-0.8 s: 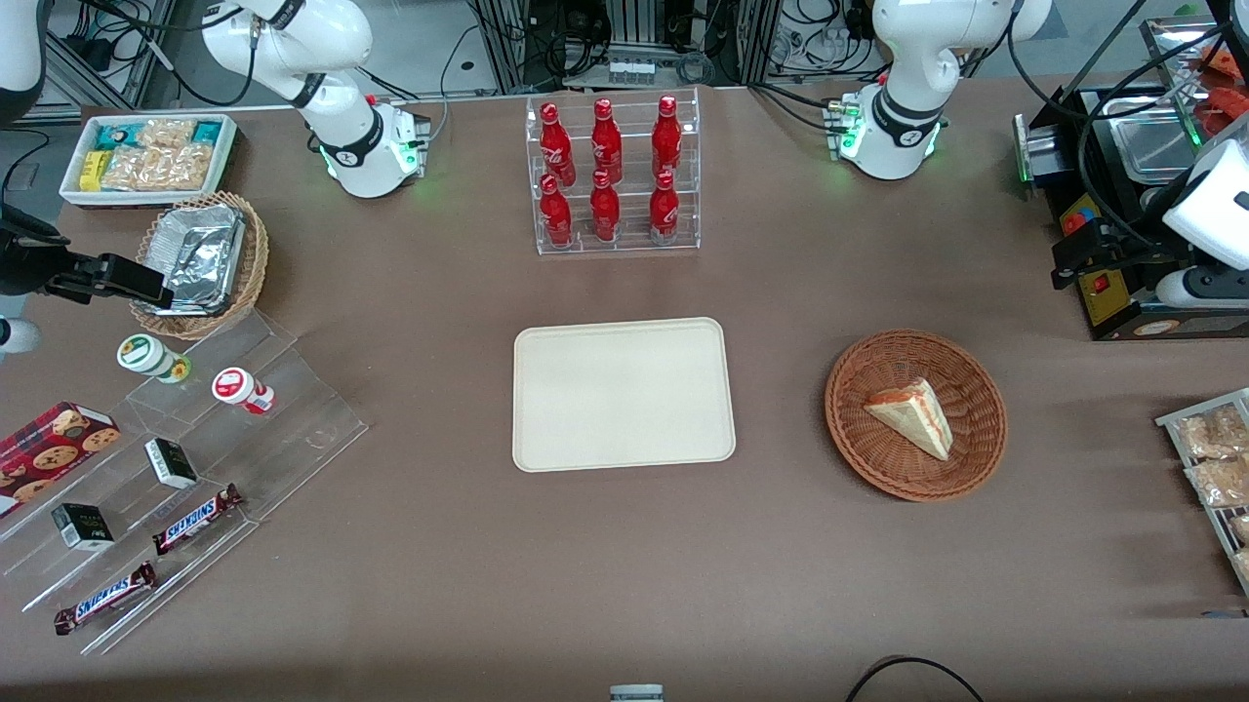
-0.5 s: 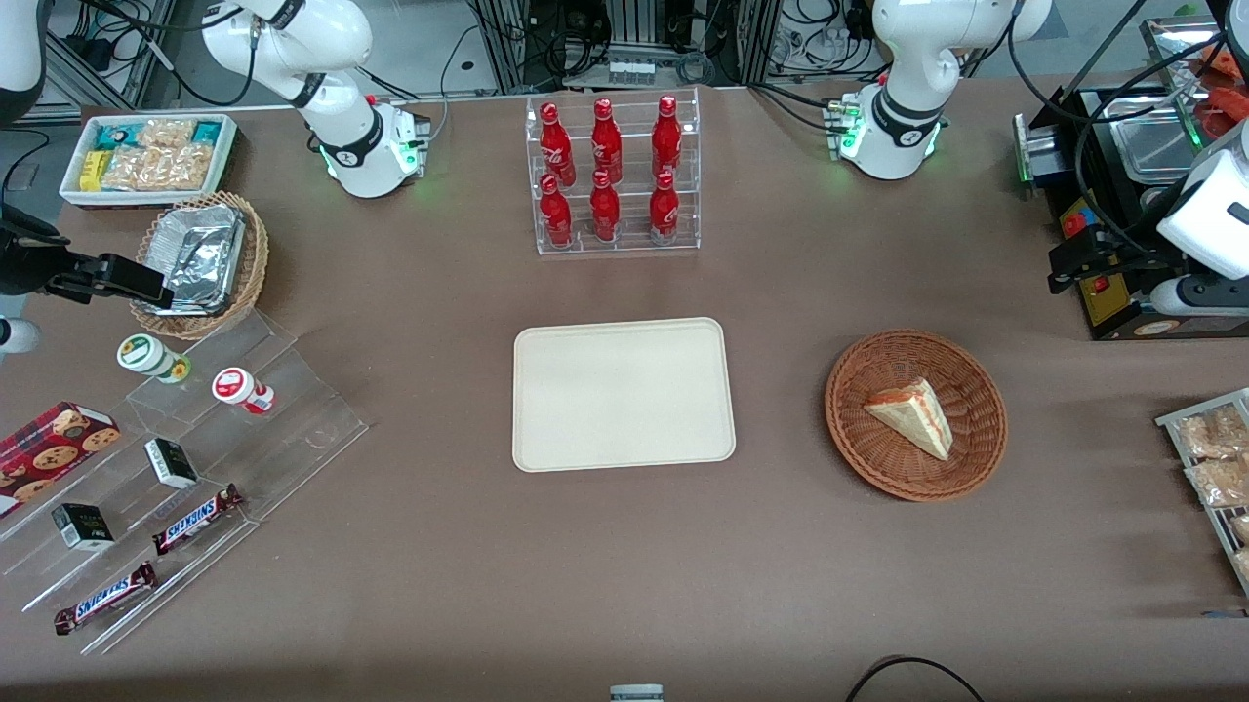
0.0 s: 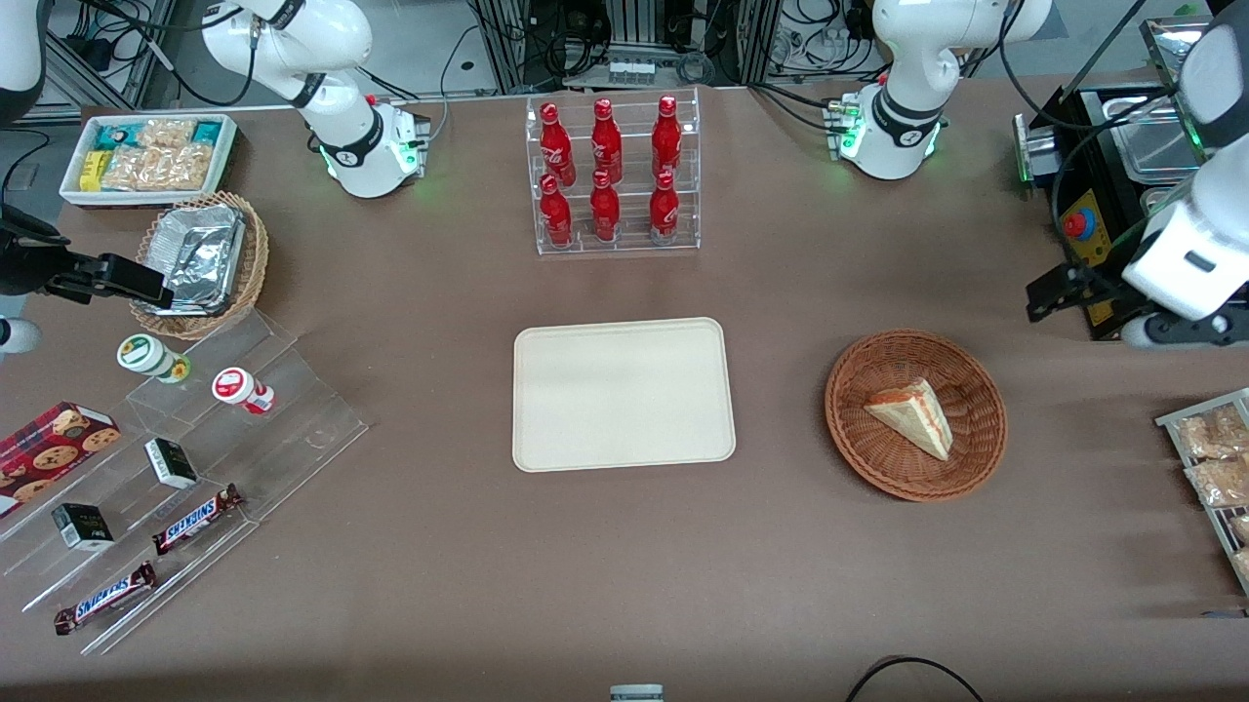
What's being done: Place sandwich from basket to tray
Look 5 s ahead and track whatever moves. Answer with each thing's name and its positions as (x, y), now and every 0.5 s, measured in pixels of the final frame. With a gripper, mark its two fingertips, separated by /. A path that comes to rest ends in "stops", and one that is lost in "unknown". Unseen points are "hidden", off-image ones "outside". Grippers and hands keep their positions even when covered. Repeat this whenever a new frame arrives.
triangular sandwich: (913, 415) (913, 415) (913, 415) (913, 416) (914, 418) (915, 419) (916, 420) (891, 418) (830, 412) (768, 405) (695, 393)
gripper: (1033, 315)/(1110, 310) (987, 370)/(1045, 349) (941, 384)/(982, 351) (918, 398)/(954, 363) (908, 406)/(943, 371) (905, 415)/(938, 381) (905, 417)/(925, 396) (930, 406)/(938, 398) (878, 382)/(887, 377) (749, 371)/(759, 369) (665, 362)/(675, 361)

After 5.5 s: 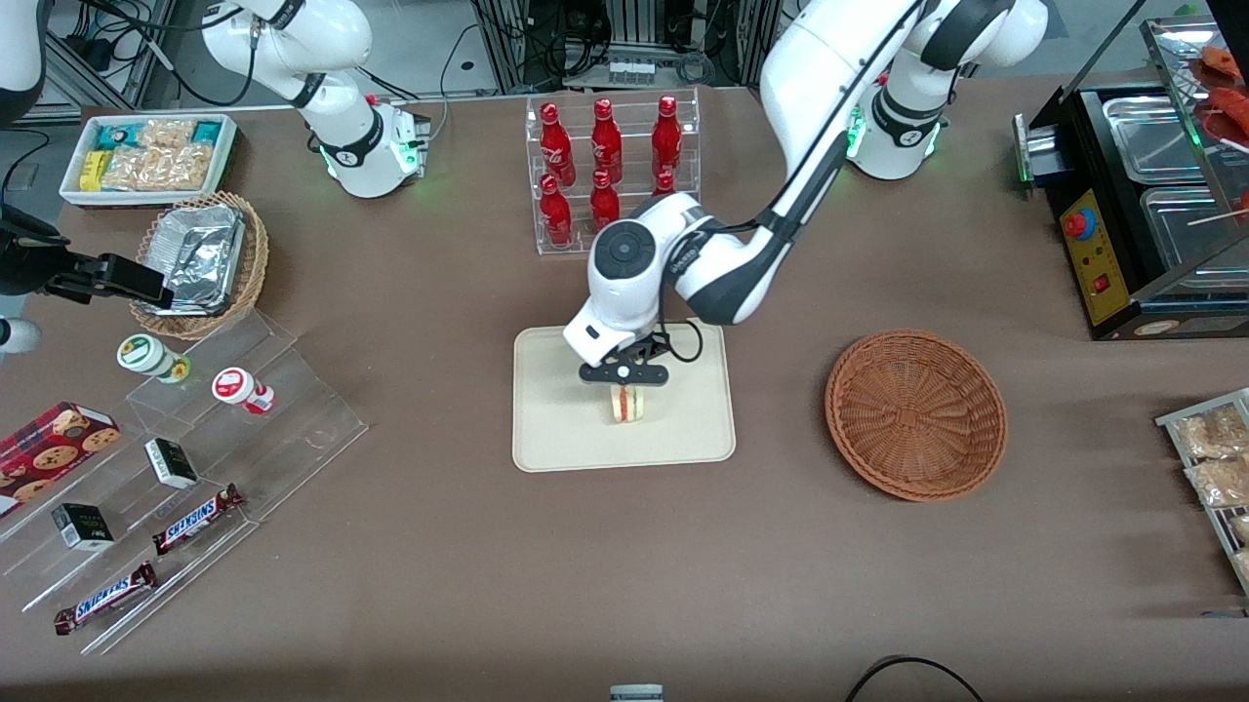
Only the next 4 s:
gripper: (623, 362)/(632, 362) (624, 363)/(632, 364) (613, 364)/(642, 366) (597, 381)/(651, 371) (675, 370)/(736, 348) (825, 340)/(894, 316) (952, 299)/(1024, 287) (1004, 283)/(1079, 277) (999, 317)/(1079, 316)

